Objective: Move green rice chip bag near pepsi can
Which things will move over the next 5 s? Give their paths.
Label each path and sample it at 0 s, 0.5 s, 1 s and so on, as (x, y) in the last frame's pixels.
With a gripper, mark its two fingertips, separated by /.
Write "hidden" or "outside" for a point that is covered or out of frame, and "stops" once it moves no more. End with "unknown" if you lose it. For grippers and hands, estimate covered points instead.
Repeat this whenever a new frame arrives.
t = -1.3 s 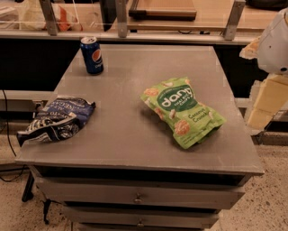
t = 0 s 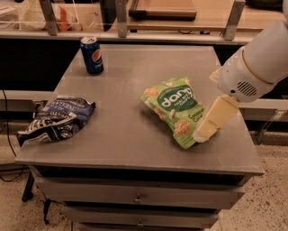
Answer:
green rice chip bag: (182, 111) (182, 112) (181, 114) (180, 114) (187, 102) (190, 92) (189, 90) (171, 78) (156, 65) (143, 55) (136, 51)
robot gripper: (198, 139)/(211, 78) (181, 140)/(194, 89) (175, 136)/(183, 103) (176, 127)/(181, 113) (185, 110)/(189, 102) (188, 101)/(192, 93) (186, 98)/(190, 90) (171, 86)/(174, 78) (157, 74)/(160, 66) (145, 63)/(147, 56) (138, 59)/(140, 52)

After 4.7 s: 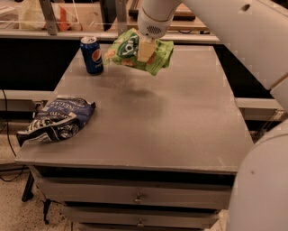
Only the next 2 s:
green rice chip bag: (140, 52) (135, 50) (132, 49) (130, 52) (128, 65)
blue pepsi can: (92, 56) (92, 56) (91, 55) (89, 55) (85, 56)
robot gripper: (141, 61)/(144, 54) (137, 59)/(139, 51) (134, 57)/(136, 50) (133, 59)/(135, 49) (132, 66)/(137, 46)

